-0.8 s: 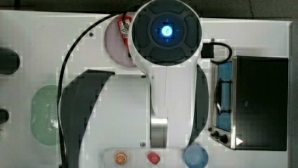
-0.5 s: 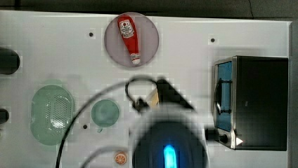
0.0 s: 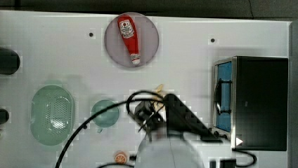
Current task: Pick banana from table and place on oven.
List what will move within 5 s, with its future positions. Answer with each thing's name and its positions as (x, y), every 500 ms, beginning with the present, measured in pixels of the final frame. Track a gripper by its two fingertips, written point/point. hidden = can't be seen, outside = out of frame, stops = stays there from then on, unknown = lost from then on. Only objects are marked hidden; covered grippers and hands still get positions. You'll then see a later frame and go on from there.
yellow peeled banana: (159, 98) (159, 98) hidden hidden hidden hidden hidden hidden (176, 71) (207, 78) (243, 86)
gripper: (176, 137)/(152, 111) (171, 118)/(154, 98) (166, 108)/(150, 91) (162, 106)/(148, 91) (164, 114)/(152, 101) (161, 107)/(155, 100) (158, 105)/(152, 99) (164, 99)/(156, 90) (175, 88)/(167, 78) (215, 99)/(208, 88) (255, 101)/(248, 93)

